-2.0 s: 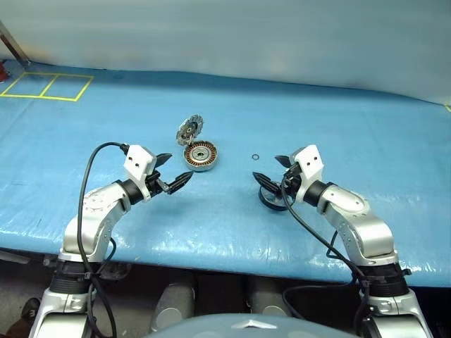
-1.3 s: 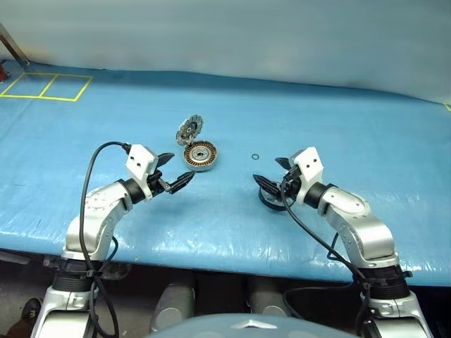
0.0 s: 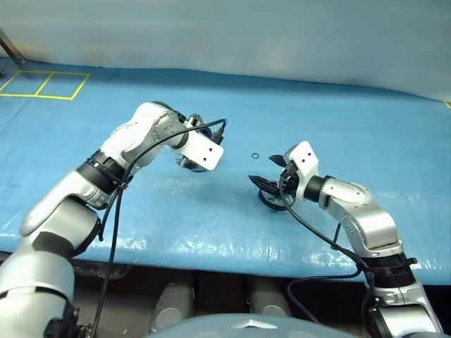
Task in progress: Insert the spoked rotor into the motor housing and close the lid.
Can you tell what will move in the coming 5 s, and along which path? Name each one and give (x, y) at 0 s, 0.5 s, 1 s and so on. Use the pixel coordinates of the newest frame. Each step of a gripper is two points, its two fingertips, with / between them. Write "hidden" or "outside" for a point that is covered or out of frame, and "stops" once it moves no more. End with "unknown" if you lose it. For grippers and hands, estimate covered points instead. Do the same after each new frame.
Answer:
motor housing with copper coils: (201, 156) (201, 156) (201, 156) (200, 156) (198, 159) (205, 184) (218, 192) (217, 194) (216, 194) stops
round metal housing lid: (190, 130) (190, 130) (190, 130) (188, 131) (187, 134) (200, 153) (217, 161) stops
left gripper: (209, 143)/(195, 163) (207, 148)/(189, 163) (204, 147)/(187, 162) (199, 151)/(188, 161) (195, 157)/(188, 164) (206, 186)/(199, 194) (217, 191)/(213, 202) (212, 193)/(206, 207) (204, 199)/(192, 213) (202, 185)/(197, 216) (185, 156)/(202, 180)
right gripper: (268, 158)/(248, 176) (271, 159)/(252, 178) (271, 158)/(252, 177) (272, 157)/(252, 176) (275, 157)/(254, 175) (280, 161)/(258, 177) (282, 164)/(259, 179) (281, 162)/(258, 176) (277, 156)/(254, 170) (263, 155)/(243, 168) (258, 150)/(240, 158)

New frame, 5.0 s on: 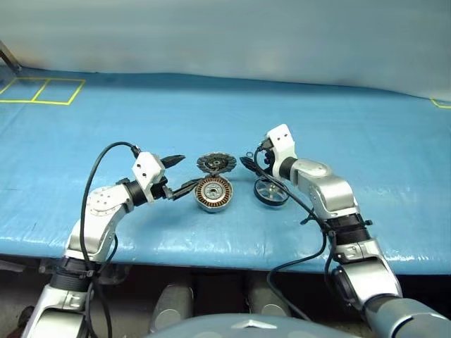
small black washer ring: (249, 155) (249, 155) (248, 155) (237, 170) (226, 185) (215, 193) stops
left gripper: (185, 156)/(202, 180) (183, 163)/(199, 184) (182, 163)/(198, 184) (183, 168)/(198, 188) (184, 172)/(198, 193) (185, 179)/(197, 203) (187, 181)/(199, 205) (186, 182)/(198, 206) (185, 183)/(197, 207) stops
right gripper: (258, 150)/(240, 158) (256, 151)/(236, 158) (250, 153)/(246, 156) (239, 167)/(235, 171) (228, 181)/(224, 186) (217, 189)/(214, 194) (215, 190)/(212, 194) (214, 190)/(212, 194) (217, 184)/(209, 195) (215, 185)/(212, 189) (217, 188)/(214, 192)

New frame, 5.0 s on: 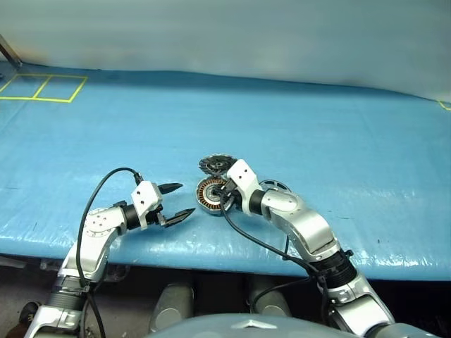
spoked rotor: (275, 194) hidden hidden (277, 196) (276, 199) (273, 199) (256, 193) (228, 191) (222, 191) (219, 190) (216, 190)
right gripper: (217, 188)/(214, 192) (232, 180)/(229, 182) (260, 186)/(253, 193) (288, 193)/(277, 204) (284, 200)/(278, 206) (279, 200)/(274, 205) (260, 195)/(255, 202) (232, 192)/(227, 200) (227, 191)/(222, 199) (226, 189)/(220, 199) (225, 188)/(218, 199)

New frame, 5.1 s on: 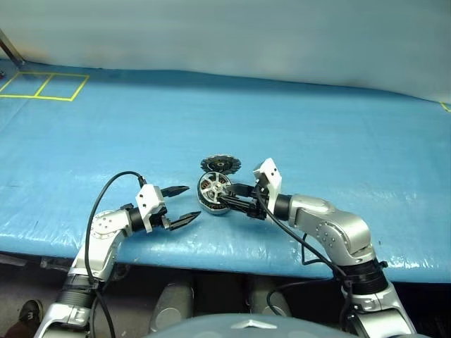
right gripper: (225, 187)/(218, 199) (223, 183)/(215, 193) (221, 181)/(214, 187) (218, 182)/(215, 186) (219, 183)/(214, 190) (223, 179)/(211, 196) (225, 176)/(208, 198) (223, 179)/(211, 195) (219, 184)/(216, 189) (218, 179)/(214, 185) (218, 182)/(214, 189)

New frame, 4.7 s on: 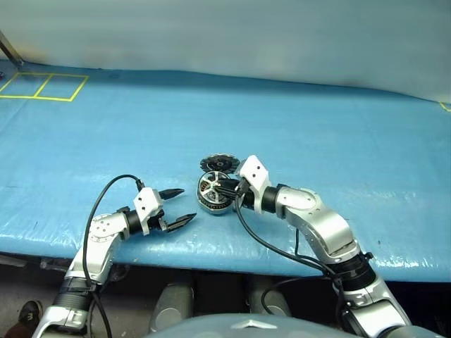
round metal housing lid: (221, 165) (221, 165) (221, 165) (221, 165) (221, 165) (221, 165) (221, 165) (219, 165) (216, 183) (214, 192) (214, 192)
right gripper: (218, 181)/(213, 188) (218, 183)/(215, 190) (219, 183)/(214, 192) (219, 182)/(212, 193) (220, 181)/(213, 192) (230, 181)/(225, 187) (256, 167)/(253, 171) (229, 145)/(226, 148) (214, 169)/(212, 173) (211, 186)/(206, 191) (214, 182)/(206, 190)

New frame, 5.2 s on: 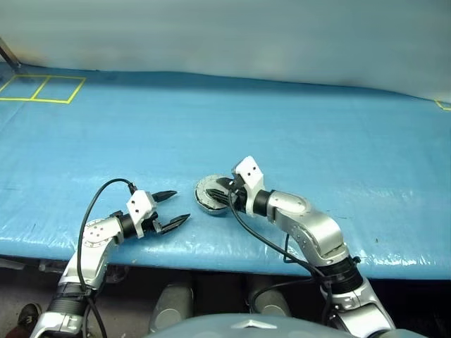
right gripper: (216, 180)/(206, 190) (217, 179)/(206, 190) (218, 180)/(207, 191) (216, 182)/(208, 189) (218, 180)/(209, 190) (220, 179)/(204, 197) (216, 183)/(207, 193) (214, 183)/(202, 197) (212, 182)/(197, 202) (213, 182)/(198, 201) (215, 181)/(200, 200)

